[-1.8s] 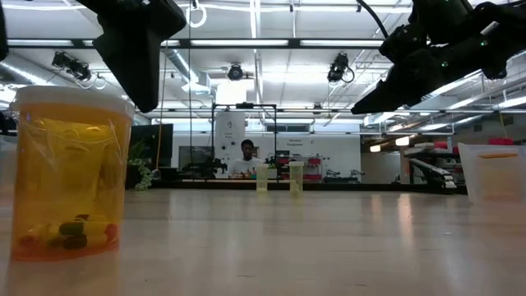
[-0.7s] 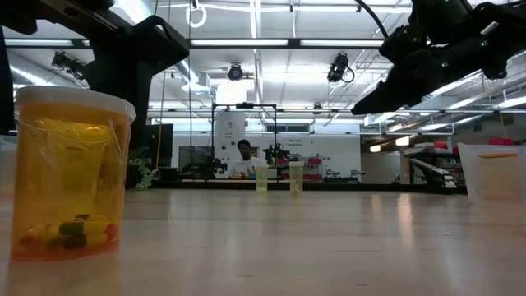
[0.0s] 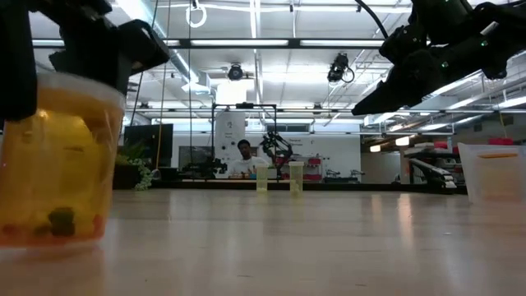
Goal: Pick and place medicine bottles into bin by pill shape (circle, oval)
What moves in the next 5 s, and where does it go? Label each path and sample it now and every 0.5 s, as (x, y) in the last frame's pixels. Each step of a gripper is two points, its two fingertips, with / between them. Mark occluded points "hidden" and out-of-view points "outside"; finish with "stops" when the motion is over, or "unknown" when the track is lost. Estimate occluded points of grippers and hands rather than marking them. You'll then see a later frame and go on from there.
large amber pill bottle with white cap: (57, 160) (90, 81) (182, 105) (257, 119) (299, 133) (297, 152) (272, 166) (269, 176) stops
robot's left gripper: (109, 142)/(29, 120) (121, 84)/(73, 49) (192, 91)/(173, 71) (259, 106)/(252, 99) (301, 122)/(298, 119) (299, 139)/(294, 139) (278, 151)/(267, 148) (274, 166)/(262, 165) (267, 165)/(248, 163) (222, 175)/(204, 176) (211, 142)/(199, 140)
robot's right gripper: (355, 108)/(351, 113) (355, 109)/(351, 113) (356, 109)/(352, 115) (367, 116)/(362, 124) (383, 119)/(378, 127) (385, 119)/(381, 127) (385, 119)/(381, 127) (385, 120)/(381, 128) (386, 121)/(382, 129) (386, 116)/(381, 126) (376, 118)/(371, 127)

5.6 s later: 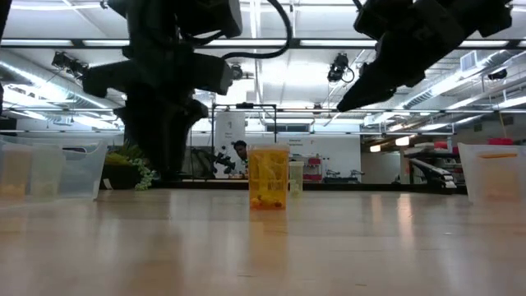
large amber pill bottle with white cap: (269, 176) (269, 176) (269, 176) (269, 176) (269, 176) (269, 176) (269, 176) (269, 176) (268, 176) (274, 167) (289, 145)
robot's left gripper: (176, 171)/(163, 173) (168, 150)/(155, 149) (161, 125)/(148, 121) (164, 121)/(151, 116) (173, 117)/(163, 110) (176, 116)/(168, 110) (176, 116)/(169, 109) (176, 116)/(170, 109) (176, 117)/(170, 108) (155, 127)/(148, 122) (159, 127)/(153, 122)
robot's right gripper: (344, 102)/(338, 111) (310, 91)/(305, 101) (279, 87)/(276, 96) (268, 77)/(266, 88) (263, 86)/(261, 96) (258, 121)/(254, 128) (263, 142)/(256, 147) (270, 148)/(260, 153) (268, 152)/(260, 155) (269, 152)/(262, 155) (290, 119)/(281, 126)

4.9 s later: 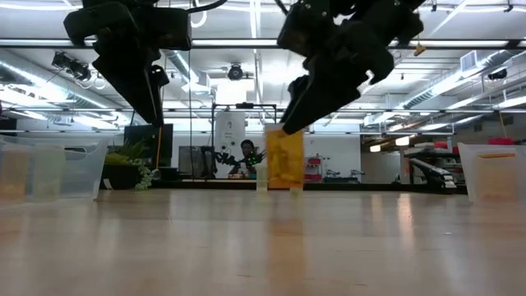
large amber pill bottle with white cap: (284, 156) (306, 102) (355, 92) (408, 86) (496, 65) (510, 102) (515, 110) (520, 117) (523, 123) (521, 135) (524, 145)
robot's right gripper: (287, 131)/(278, 136) (308, 77)/(297, 89) (358, 68)/(343, 81) (412, 60)/(395, 79) (506, 34)/(471, 62) (515, 76)/(489, 93) outside/(503, 109) outside/(506, 107) (524, 94)/(506, 107) outside/(510, 123) outside/(523, 128)

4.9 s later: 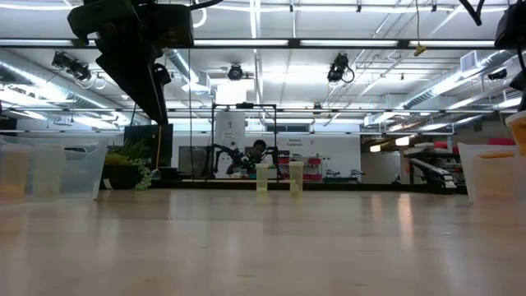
large amber pill bottle with white cap: (524, 143) (524, 155) (524, 166) (523, 175) stops
robot's left gripper: (164, 124)/(158, 119) (164, 124)/(158, 119) (164, 124)/(158, 119) (178, 119)/(174, 112) (219, 110)/(221, 104) (236, 126)/(242, 123) (244, 141)/(249, 141) (251, 148)/(258, 148) (254, 149)/(259, 150) (263, 157)/(267, 161) (261, 167)/(266, 170)
robot's right gripper: outside/(523, 128) outside outside outside (524, 109)/(502, 121) (491, 63)/(470, 81) (454, 49)/(436, 65) (408, 74)/(397, 85) (380, 83)/(371, 92) (369, 94)/(361, 101) (369, 94)/(359, 102)

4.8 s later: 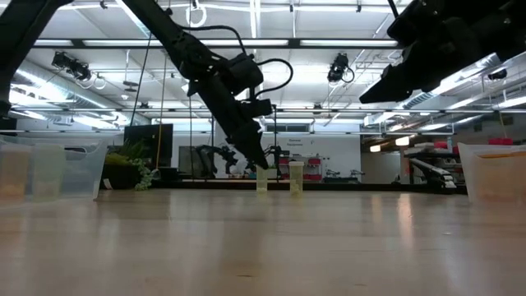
small pale yellow pill bottle: (261, 178) (262, 177) (262, 176) (265, 179) (270, 187) (270, 187) (270, 187) (270, 185) (270, 168) (294, 132) (324, 98)
robot's left gripper: (262, 164)/(266, 167) (261, 168)/(266, 170) (263, 167)/(267, 169) (264, 150)/(267, 150) (259, 130)/(261, 128) (257, 165)/(266, 165) (258, 186)/(268, 188) (260, 191)/(265, 193) (257, 171)/(262, 172) (278, 141)/(281, 141) (310, 109)/(314, 109)
robot's right gripper: (368, 94)/(360, 102) (369, 94)/(359, 102) (369, 94)/(359, 102) (370, 96)/(360, 103) (369, 92)/(359, 100) (368, 87)/(358, 96) (367, 87)/(357, 96) (368, 88)/(358, 97) (362, 76)/(353, 86) (352, 84)/(347, 93) (342, 100)/(340, 109)

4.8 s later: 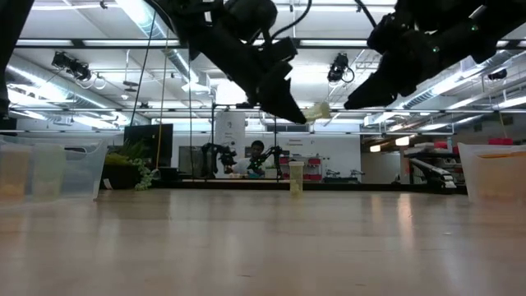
small pale yellow pill bottle: (315, 113) (339, 75) (345, 55) (348, 34) (345, 14) (343, 1) (344, 1) (344, 9) (341, 36) (338, 64) (330, 76)
robot's left gripper: (299, 123)/(302, 122) (324, 89)/(328, 89) (333, 67)/(338, 66) (337, 50)/(343, 47) (339, 25)/(345, 20) (339, 2)/outside (338, 5)/outside (339, 18)/(346, 12) (324, 40)/(332, 34) (321, 51)/(330, 42) (314, 69)/(324, 61)
robot's right gripper: (348, 100)/(344, 108) (339, 83)/(338, 94) (343, 50)/(339, 63) (338, 26)/(334, 39) outside/(334, 13) outside outside outside/(334, 0) (334, 20)/(332, 26) (335, 63)/(332, 68) (322, 80)/(320, 84)

